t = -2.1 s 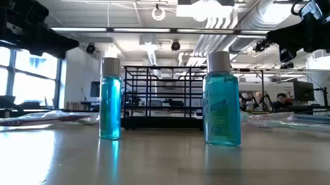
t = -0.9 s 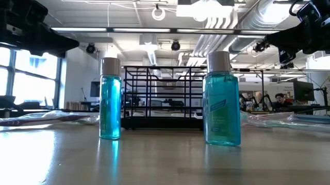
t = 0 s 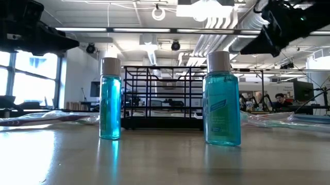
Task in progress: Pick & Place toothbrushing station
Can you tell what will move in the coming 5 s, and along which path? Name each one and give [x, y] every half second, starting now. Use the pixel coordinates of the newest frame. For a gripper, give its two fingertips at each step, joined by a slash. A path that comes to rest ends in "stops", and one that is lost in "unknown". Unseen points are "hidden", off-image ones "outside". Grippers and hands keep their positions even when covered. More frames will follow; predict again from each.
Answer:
plastic-wrapped purple toothbrush: [256, 116] [256, 116] [256, 116] [256, 116] [256, 116] [256, 116] [256, 116] [256, 116] [256, 116] [251, 75] [231, 28]
robot's left gripper: [77, 46]/[77, 46] [77, 45]/[77, 45] [77, 44]/[77, 44] [77, 46]/[77, 46] [77, 46]/[77, 46] [76, 44]/[76, 44] [79, 45]/[75, 43] [74, 40]/[65, 38] [74, 39]/[65, 35] [75, 24]/[67, 14] [83, 29]/[78, 20]
robot's right gripper: [237, 51]/[237, 51] [202, 52]/[202, 52] [194, 81]/[197, 81] [234, 85]/[238, 84] [245, 91]/[248, 90] [249, 106]/[251, 104] [248, 118]/[248, 115] [249, 125]/[248, 123] [251, 118]/[251, 117] [238, 70]/[238, 69] [221, 24]/[222, 23]

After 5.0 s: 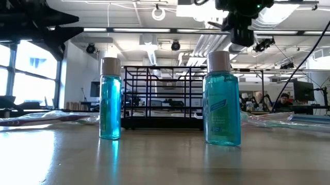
plastic-wrapped purple toothbrush: [231, 28] [207, 21] [173, 7] [143, 4] hidden hidden hidden hidden hidden hidden hidden
robot's left gripper: [83, 29]/[78, 20] [84, 14]/[79, 3] [88, 17]/[84, 8] [86, 8]/[83, 4] [86, 4]/[80, 4] outside outside outside outside outside outside
robot's right gripper: [221, 24]/[222, 23] [203, 26]/[203, 25] outside outside outside outside outside outside outside outside outside

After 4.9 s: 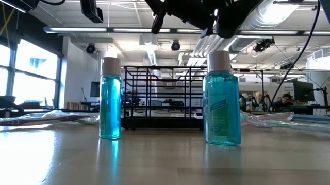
plastic-wrapped purple toothbrush: hidden [140, 0] [111, 1] [108, 9] [110, 15] [111, 20] [125, 18] [143, 14] [155, 11] [157, 11] [158, 11]
robot's right gripper: outside outside/[142, 4] outside outside [179, 29]/[180, 30] [180, 26]/[183, 31] outside/[165, 3] outside/[161, 0] outside outside outside

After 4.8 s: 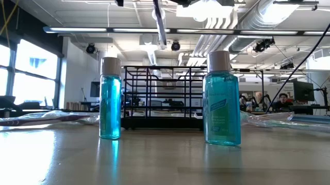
plastic-wrapped purple toothbrush: [158, 11] [158, 11] [158, 11] [175, 8] [191, 4] [208, 1] [214, 5] [200, 17] [191, 38] [189, 55] [189, 64]
robot's left gripper: outside outside outside outside outside [127, 3]/outside [115, 19]/[117, 17] [113, 41]/[114, 39] [114, 42]/[113, 38] [113, 41]/[112, 35] [113, 40]/[111, 34]
robot's right gripper: outside outside outside outside outside outside outside outside/[192, 1] [182, 22]/[182, 23] [176, 48]/[176, 50] [178, 55]/[178, 56]

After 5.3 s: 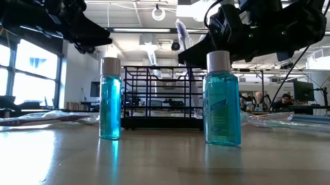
plastic-wrapped purple toothbrush: [190, 67] [189, 73] stops
robot's left gripper: [113, 40]/[111, 33] [113, 40]/[110, 33] [113, 39]/[110, 33] [112, 42]/[109, 36] [110, 47]/[107, 41] [107, 49]/[102, 43] [110, 35]/[100, 27] [109, 17]/[93, 10] outside [116, 10]/outside [108, 14]/outside
robot's right gripper: [178, 57]/[179, 60] [180, 59]/[180, 65] [190, 52]/[190, 58] [208, 36]/[206, 42] [219, 13]/[214, 22] [233, 2]/[223, 14] [240, 6]/[229, 17] [241, 16]/[230, 25] [249, 11]/[235, 23] [252, 21]/[238, 31] [252, 20]/[238, 31]

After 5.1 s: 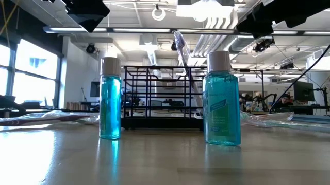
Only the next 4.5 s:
robot's left gripper: [109, 12]/outside outside [135, 36]/[113, 21] [123, 52]/[97, 39] [129, 68]/[104, 60] [129, 82]/[104, 78] [128, 90]/[103, 88] [131, 102]/[104, 102] [128, 102]/[107, 102] [125, 102]/[113, 102]
robot's right gripper: [252, 18]/[237, 29] [250, 14]/[236, 26] [250, 15]/[236, 27] [250, 15]/[236, 27] [249, 13]/[236, 26] stops

